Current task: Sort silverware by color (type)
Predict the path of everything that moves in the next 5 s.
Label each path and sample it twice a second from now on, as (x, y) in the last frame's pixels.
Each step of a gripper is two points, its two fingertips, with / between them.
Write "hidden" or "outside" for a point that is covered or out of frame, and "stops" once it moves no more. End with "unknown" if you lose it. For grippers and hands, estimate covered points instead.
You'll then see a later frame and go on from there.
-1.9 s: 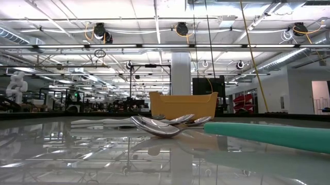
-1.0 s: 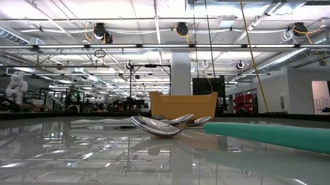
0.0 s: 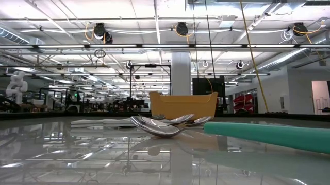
robot's left gripper: outside outside outside outside outside outside outside outside outside (196, 13)/(202, 7) (223, 71)/(223, 71)

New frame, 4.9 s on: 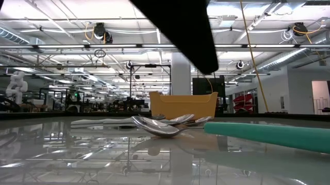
teal-handled spoon: (240, 134) (240, 134) (240, 134) (239, 131) (245, 134) (237, 108) (160, 95) hidden hidden hidden hidden
robot's left gripper: (217, 70)/(217, 70) (225, 81)/(224, 85) (219, 124)/(213, 139) (223, 138)/(221, 143) (220, 156)/(219, 161) (215, 125)/(214, 127) (107, 79)/(103, 79) (55, 28)/(48, 27) outside outside outside

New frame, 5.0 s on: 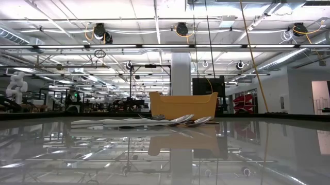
robot's left gripper: outside outside outside outside outside outside outside outside outside (130, 62)/(132, 62) (123, 102)/(125, 103)

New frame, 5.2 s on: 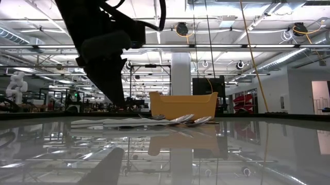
white-handled spoon: (133, 122) (131, 123) (131, 123) (141, 77) (151, 4) hidden hidden hidden hidden hidden (200, 18)
robot's left gripper: (122, 106)/(123, 107) (115, 129)/(116, 131) (118, 129)/(118, 130) (135, 84)/(136, 84) outside outside outside outside outside outside (156, 14)/(164, 15)
robot's right gripper: outside outside outside outside outside outside outside outside outside outside (199, 36)/(199, 37)

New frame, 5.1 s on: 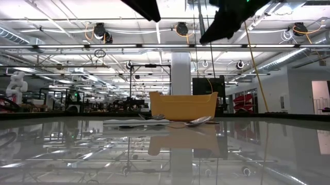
white-handled spoon: (200, 18) (190, 50) (182, 65) (178, 77) (177, 80) (181, 93) (185, 105) stops
robot's left gripper: (153, 19)/(160, 21) (154, 28)/(161, 29) (154, 29)/(161, 30) (152, 27)/(158, 27) (151, 27)/(157, 26) (151, 26)/(156, 25) (150, 26)/(156, 25) (143, 23)/(146, 22) (135, 20)/(137, 19) stops
robot's right gripper: (198, 45)/(199, 46) (197, 80)/(198, 80) (194, 93)/(194, 93) (201, 103)/(201, 103) (201, 103)/(201, 103) (204, 103)/(204, 103) (201, 93)/(202, 93) (173, 92)/(173, 91) (171, 102)/(171, 100) (173, 105)/(173, 104) (175, 103)/(175, 102)

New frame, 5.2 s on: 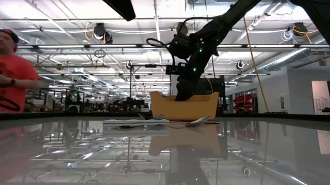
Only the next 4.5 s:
white-handled spoon: (186, 105) hidden (185, 95) (192, 94) (193, 95) (199, 104) hidden hidden hidden hidden
yellow plastic bin: (184, 107) (186, 107) (189, 106) (195, 106) stops
robot's left gripper: (133, 21)/(135, 20) (133, 21)/(135, 20) (134, 22)/(137, 21) (136, 23)/(139, 22) (140, 23)/(143, 22) (139, 23)/(142, 22) (140, 22)/(143, 21) (156, 40)/(156, 43) (171, 91)/(173, 98) (160, 107)/(160, 116)
robot's right gripper: (174, 108)/(174, 105) (175, 108)/(175, 107) (179, 101)/(179, 101) (188, 101)/(188, 101) (187, 98)/(187, 98) (188, 98)/(189, 98) (193, 66)/(193, 68) (238, 54)/(231, 59) (243, 61)/(236, 64) (264, 71)/(255, 74)

